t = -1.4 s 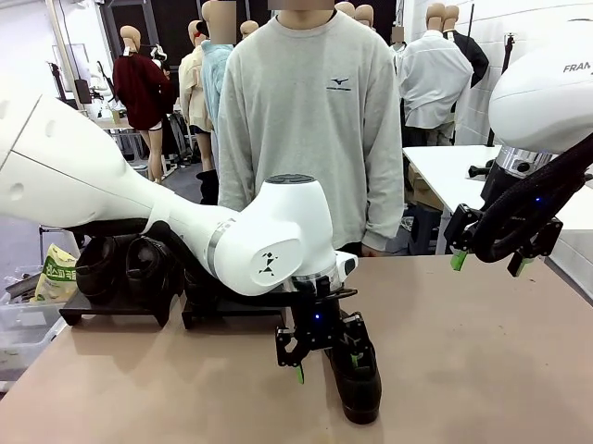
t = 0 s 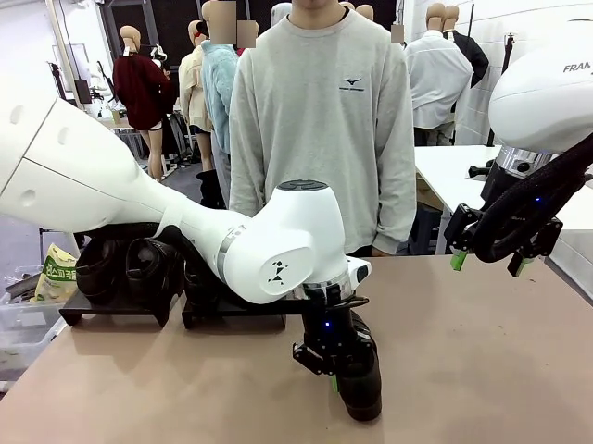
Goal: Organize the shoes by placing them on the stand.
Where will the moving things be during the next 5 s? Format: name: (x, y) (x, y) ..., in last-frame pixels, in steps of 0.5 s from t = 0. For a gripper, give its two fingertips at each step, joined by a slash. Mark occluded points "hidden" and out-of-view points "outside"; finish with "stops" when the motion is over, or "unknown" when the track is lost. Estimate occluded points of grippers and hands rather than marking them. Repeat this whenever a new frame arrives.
black leather shoe: (356, 364) (307, 303) (266, 252) (254, 244) (249, 252) (251, 256) (250, 260) (249, 264) stops
robot's left gripper: (342, 386)/(340, 386) (303, 313)/(301, 314) (251, 278)/(249, 279) (235, 268)/(233, 268) (236, 274)/(234, 275) (238, 278)/(236, 278) (239, 285)/(237, 285) (240, 285)/(232, 286) (252, 280)/(224, 282) (258, 265)/(217, 269) (257, 264)/(216, 268)

